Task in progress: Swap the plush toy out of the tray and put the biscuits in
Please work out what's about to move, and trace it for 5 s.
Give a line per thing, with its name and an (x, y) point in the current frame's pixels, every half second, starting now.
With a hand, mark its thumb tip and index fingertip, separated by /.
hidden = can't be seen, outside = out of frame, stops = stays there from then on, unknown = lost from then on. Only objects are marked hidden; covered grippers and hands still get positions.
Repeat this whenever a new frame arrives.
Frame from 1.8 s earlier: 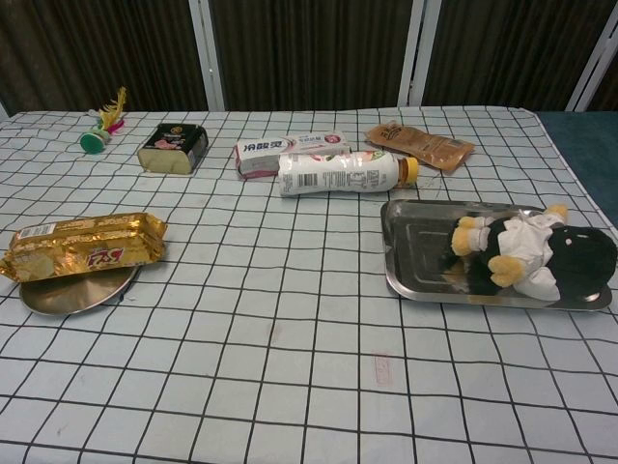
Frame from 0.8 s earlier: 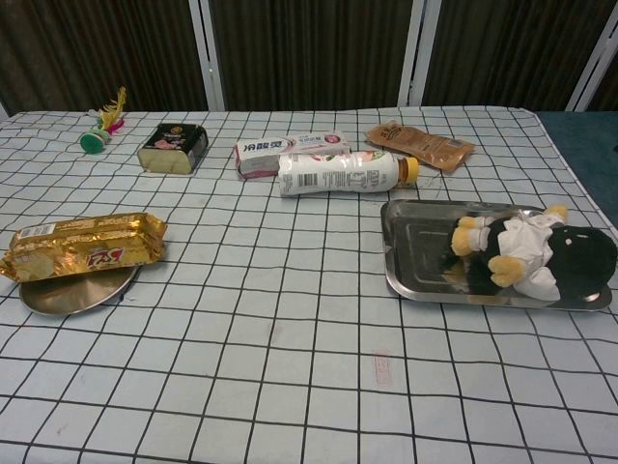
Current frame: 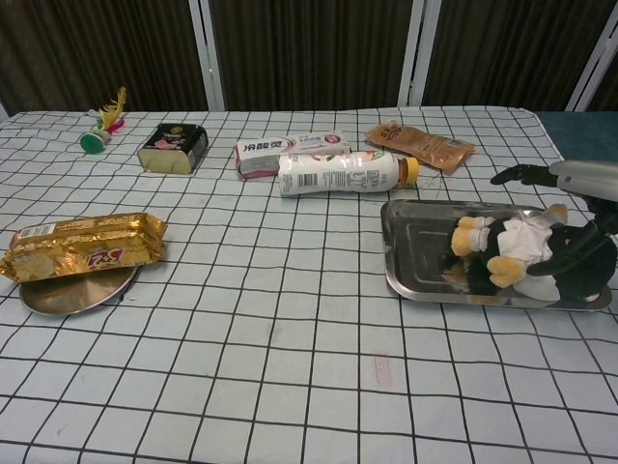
black and white plush toy: (536, 255) (534, 257) (510, 235) (456, 203) (357, 192) (284, 202) (280, 213) (285, 218) stops
left robot hand: outside outside outside outside outside outside outside outside outside (36, 263)/(80, 176) (96, 276)/(145, 197)
right robot hand: (527, 271)/(491, 182) (517, 284)/(483, 211) (481, 260)/(457, 197) (420, 222)/(406, 167) (326, 211)/(318, 159) (277, 216)/(254, 146) (388, 208)/(343, 105) (471, 200)/(417, 79) outside outside outside

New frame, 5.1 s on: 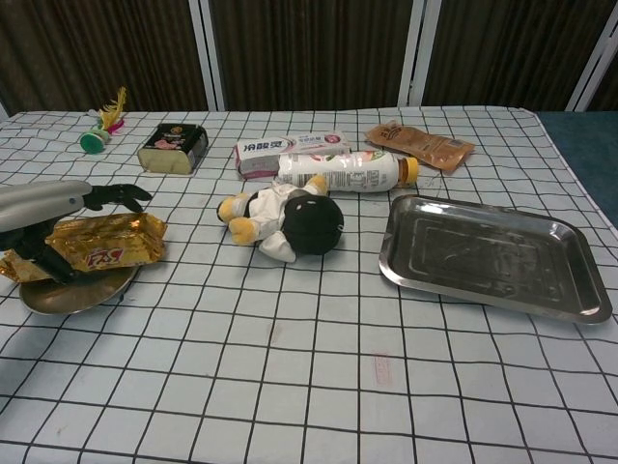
gold biscuit packet: (85, 246) (70, 247) (62, 256) (75, 239) (150, 298) (244, 320) (288, 309) (287, 302) (289, 311) stops
round metal plate: (80, 276) (56, 274) (56, 292) (66, 306) stops
left robot hand: (102, 276)/(151, 198) (114, 272)/(138, 228) (102, 262)/(124, 222) (124, 242)/(149, 194) (207, 305)/(251, 243) (292, 343)/(339, 284) (331, 333)/(376, 277) (322, 316)/(381, 241) (302, 295)/(362, 209) (296, 250)/(354, 172) (310, 256)/(358, 198)

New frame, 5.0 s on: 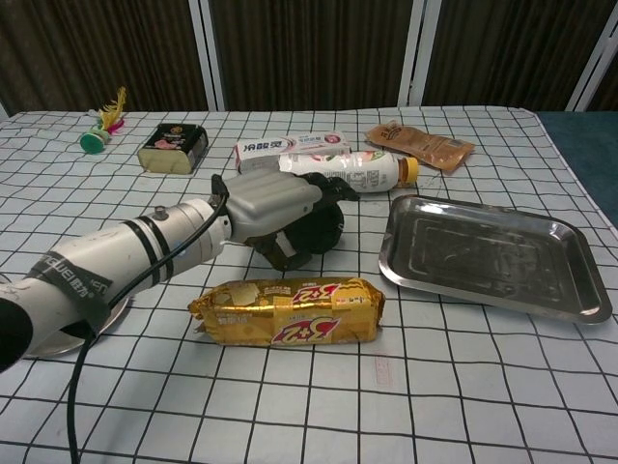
black and white plush toy: (285, 218) (270, 221) (257, 221) (209, 196) (73, 239) (75, 245) (72, 249) (58, 249) (51, 277) (47, 295) (47, 295)
round metal plate: (66, 306) (66, 306) (66, 306) (66, 306) (66, 306) (66, 306) (63, 306) (48, 306) (35, 310) (29, 311) (29, 311)
left robot hand: (310, 256)/(358, 198) (299, 248)/(345, 190) (289, 240)/(332, 188) (241, 217)/(285, 171) (118, 256)/(162, 203) (114, 258)/(163, 196) (101, 254)/(154, 187) (56, 249)/(109, 179) (22, 256)/(77, 178) (8, 259)/(59, 166) outside

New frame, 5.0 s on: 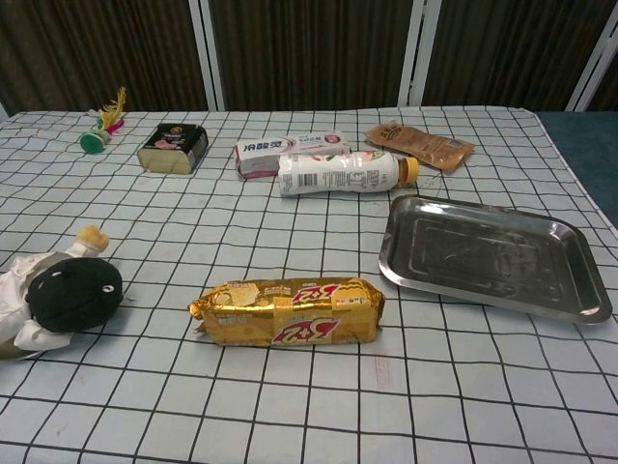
gold biscuit packet: (289, 311) (289, 311) (289, 311) (289, 311) (290, 314) (310, 302) (374, 246) (505, 226) (512, 270) stops
right robot hand: outside outside (404, 324)/(325, 207) (376, 340)/(313, 241) (345, 352)/(303, 276) (352, 328)/(330, 271) (408, 266)/(403, 218) (537, 246)/(534, 199) (567, 263)/(515, 154) outside outside

